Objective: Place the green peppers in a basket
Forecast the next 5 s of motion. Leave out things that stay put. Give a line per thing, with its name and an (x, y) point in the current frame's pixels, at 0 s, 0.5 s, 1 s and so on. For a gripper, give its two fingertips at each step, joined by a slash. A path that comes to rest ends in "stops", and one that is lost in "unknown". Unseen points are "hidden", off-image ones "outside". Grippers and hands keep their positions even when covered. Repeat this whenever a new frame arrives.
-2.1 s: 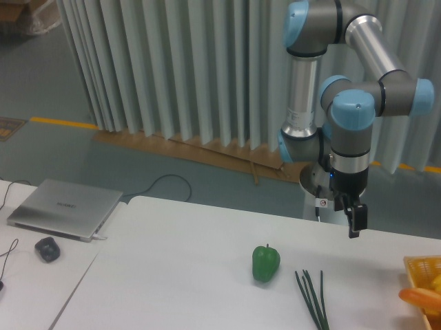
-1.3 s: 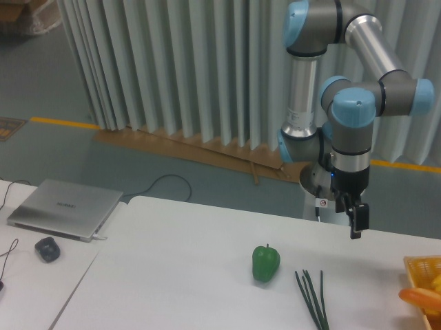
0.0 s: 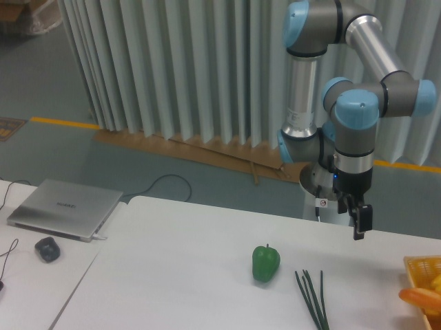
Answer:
gripper: (387, 171)/(366, 150) (384, 170)/(363, 150) (385, 174)/(363, 154) (379, 177)/(354, 159) (379, 176)/(345, 164) (367, 184)/(331, 176) (338, 199)/(305, 189) (332, 213)/(300, 203) (334, 211)/(302, 204) (319, 217)/(289, 211) (309, 212)/(280, 207)

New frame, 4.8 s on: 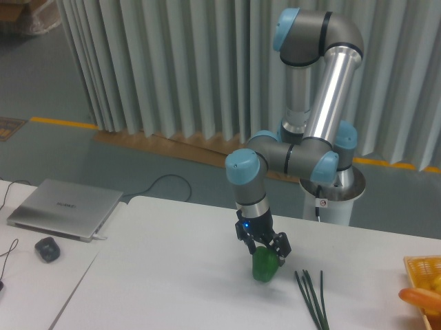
green bell pepper: (266, 264) (266, 265) (267, 263) (271, 264) (271, 264) (275, 269) (279, 274) stops
gripper: (312, 213)/(283, 207) (309, 218)/(281, 213) (311, 218)/(283, 213) (307, 210)/(279, 206) (311, 216)/(283, 211) (316, 221)/(288, 217) (326, 225)/(297, 221) (329, 222)/(299, 219) (329, 225)/(300, 221) (331, 231)/(302, 227) (324, 226)/(296, 224)

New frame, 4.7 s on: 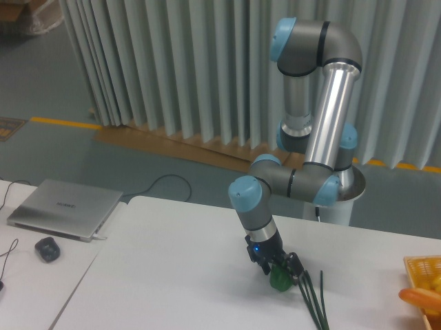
green bell pepper: (281, 274) (282, 270) (284, 268) (286, 268) (318, 269) (360, 268) (402, 265) (435, 273) hidden hidden hidden
gripper: (330, 229)/(302, 225) (322, 225)/(298, 223) (324, 230)/(304, 227) (324, 230)/(307, 228) (351, 224)/(331, 223) (405, 214)/(380, 216) outside/(422, 201) outside outside outside outside

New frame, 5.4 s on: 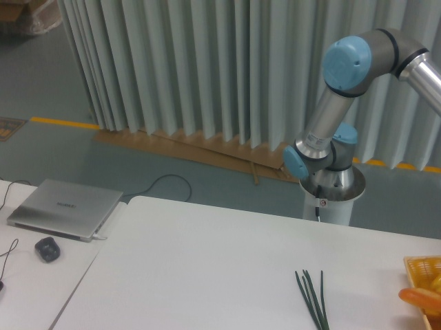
gripper: outside outside outside/(436, 199) (428, 209)/(390, 197) (391, 199)/(359, 187) (364, 175)/(343, 155) (350, 161)/(330, 142) (339, 158)/(331, 135) (338, 155)/(326, 132) (335, 158)/(324, 135) (318, 163)/(309, 139)

